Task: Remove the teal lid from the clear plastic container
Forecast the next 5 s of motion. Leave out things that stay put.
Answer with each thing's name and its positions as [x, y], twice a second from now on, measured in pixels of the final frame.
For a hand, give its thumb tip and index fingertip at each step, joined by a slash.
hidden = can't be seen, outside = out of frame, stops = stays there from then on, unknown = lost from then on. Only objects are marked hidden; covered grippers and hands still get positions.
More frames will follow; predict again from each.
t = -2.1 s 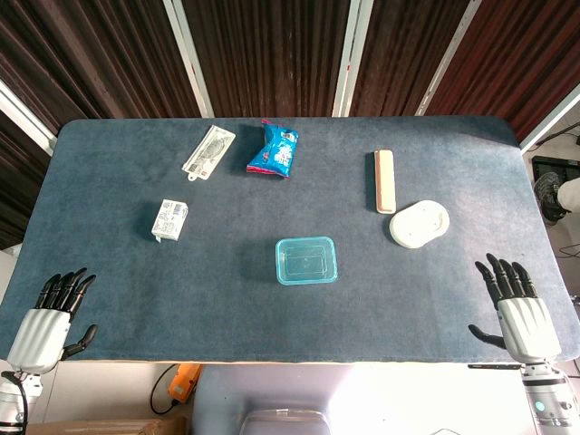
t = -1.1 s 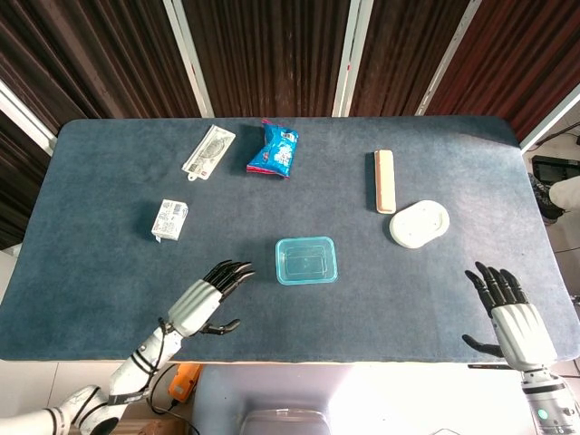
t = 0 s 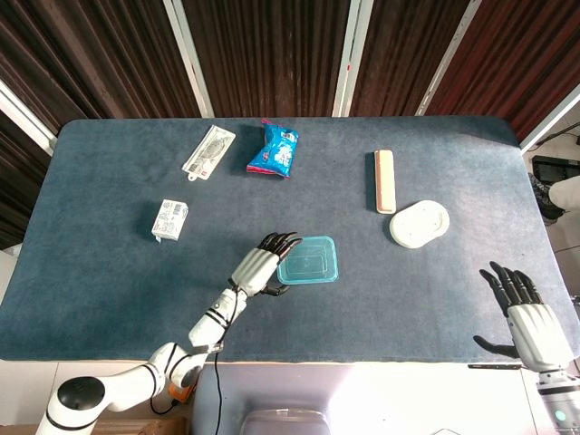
teal plastic lid: [307, 260] [309, 261] [314, 272] [313, 293] [311, 295] [311, 297] stops
clear plastic container: [307, 261] [309, 262] [314, 273] [313, 294] [311, 296] [311, 298] stops
left robot hand: [288, 286]/[302, 239] [291, 288]/[305, 243] [294, 299]/[309, 262] [292, 319]/[309, 285] [291, 321]/[306, 288] [292, 324]/[306, 292] stops
right robot hand: [474, 337]/[479, 270] [475, 339]/[480, 272] [461, 338]/[461, 272] [407, 332]/[388, 276] [362, 336]/[337, 300] [345, 328]/[333, 309] [340, 323]/[332, 311] [337, 324]/[330, 312] stops

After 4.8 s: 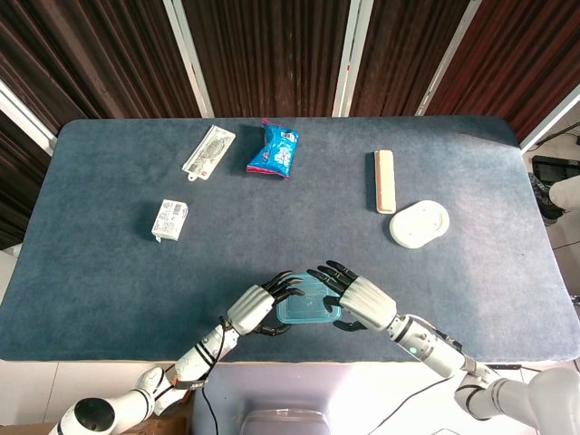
left robot hand: [291, 325]/[304, 294] [291, 325]/[305, 295] [291, 326]/[305, 295] [291, 327]/[306, 296] [290, 329]/[307, 299] [289, 330]/[307, 300] [289, 331]/[306, 301] [288, 331]/[305, 301] [287, 330]/[305, 298] [286, 327]/[306, 291] [281, 315]/[297, 275]
right robot hand: [333, 323]/[328, 310] [334, 323]/[328, 310] [334, 323]/[329, 311] [333, 322]/[328, 309] [332, 319]/[326, 306] [328, 320]/[327, 309] [325, 320]/[328, 312] [325, 316]/[329, 311] [324, 311]/[330, 310] [325, 312]/[330, 309] [323, 306]/[331, 305]

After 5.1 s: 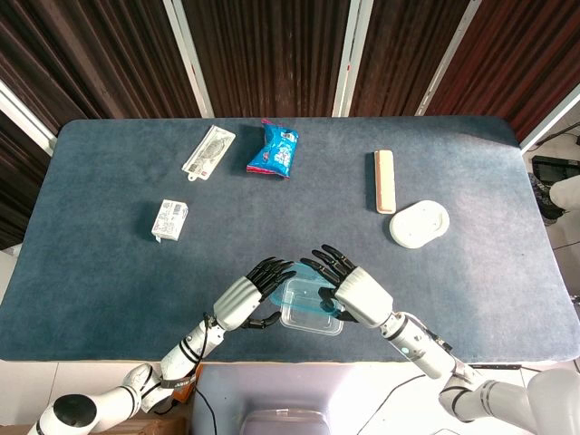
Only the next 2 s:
teal plastic lid: [305, 289] [333, 264] [394, 247] [396, 257] [391, 264]
left robot hand: [280, 314]/[295, 273] [248, 290]/[260, 248] [202, 275]/[208, 232] [196, 282]/[201, 239] [169, 294]/[173, 250]
right robot hand: [323, 305]/[331, 304] [348, 283]/[356, 283] [405, 264]/[412, 263] [406, 275]/[411, 274] [420, 297]/[403, 254]

